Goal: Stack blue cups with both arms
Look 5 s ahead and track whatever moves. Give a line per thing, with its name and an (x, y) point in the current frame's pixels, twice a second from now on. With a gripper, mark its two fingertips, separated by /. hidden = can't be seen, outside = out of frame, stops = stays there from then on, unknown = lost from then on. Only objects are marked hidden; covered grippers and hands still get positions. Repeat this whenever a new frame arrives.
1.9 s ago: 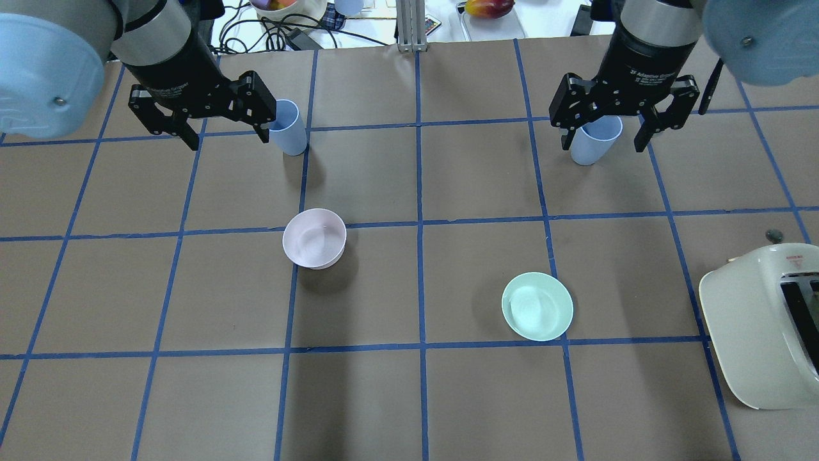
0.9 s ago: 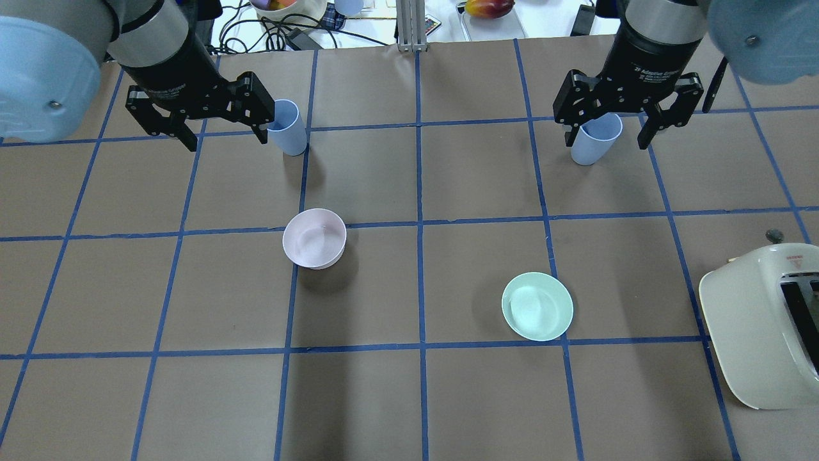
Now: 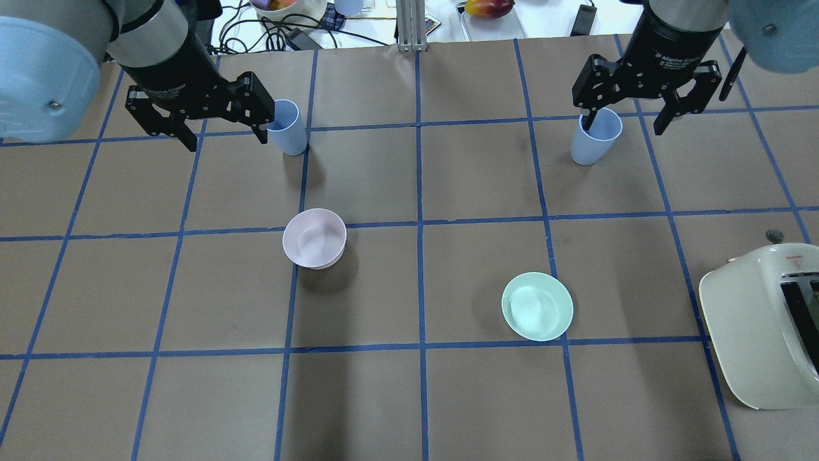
blue cup: (288, 128) (288, 128) (288, 128) (288, 128) (288, 128) (288, 128) (283, 127) (326, 132) (378, 160) (395, 185) (403, 199)
blue cup: (595, 136) (595, 136) (595, 136) (595, 136) (595, 136) (595, 136) (595, 142) (598, 137) (603, 121) (597, 103) (573, 94)
robot's left gripper: (198, 146)/(263, 138) (201, 145)/(265, 138) (210, 136)/(271, 129) (247, 124)/(298, 120) (269, 112)/(314, 113) (280, 116)/(320, 119) (292, 123)/(300, 124) (324, 114)/(326, 114) (403, 157)/(405, 157) (419, 200)/(425, 199) (373, 171)/(409, 164)
robot's right gripper: (587, 126)/(652, 131) (610, 89)/(672, 95) (608, 80)/(661, 81) (606, 101)/(655, 102) (599, 129)/(645, 130) (598, 142)/(641, 144) (610, 147)/(629, 148) (618, 144)/(622, 144) (627, 122)/(630, 123) (627, 102)/(631, 102) (599, 98)/(603, 98)

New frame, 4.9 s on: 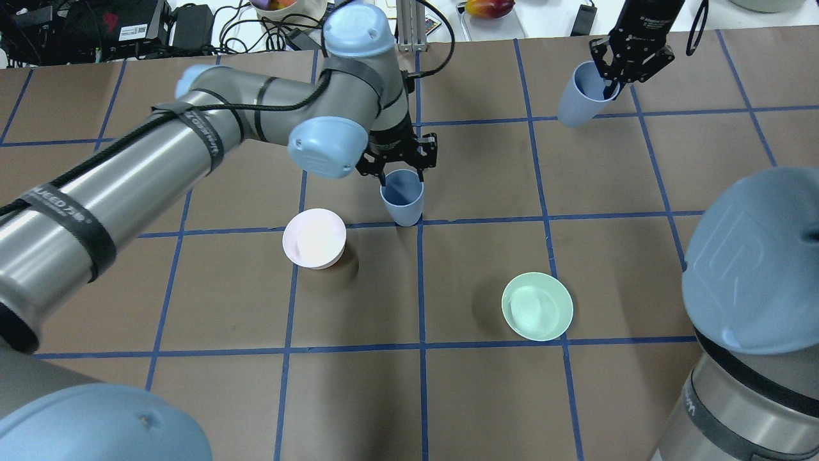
blue cup: (585, 93) (515, 97) (445, 132) (400, 163) (393, 175) (396, 175) (399, 172) (402, 174) (395, 180) (404, 183) (407, 184)
robot's left gripper: (386, 180)/(418, 175) (295, 117)/(347, 98) (209, 107)/(270, 90) (202, 131)/(263, 121) stops
robot's right gripper: (606, 98)/(610, 98) (544, 101)/(548, 101) (454, 133)/(458, 134) (420, 174)/(425, 175) (416, 182)/(420, 182) (417, 182)/(421, 183) (422, 177)/(426, 178) (423, 179)/(426, 180) (421, 177)/(431, 178) (437, 123)/(484, 135) (516, 96)/(579, 102)

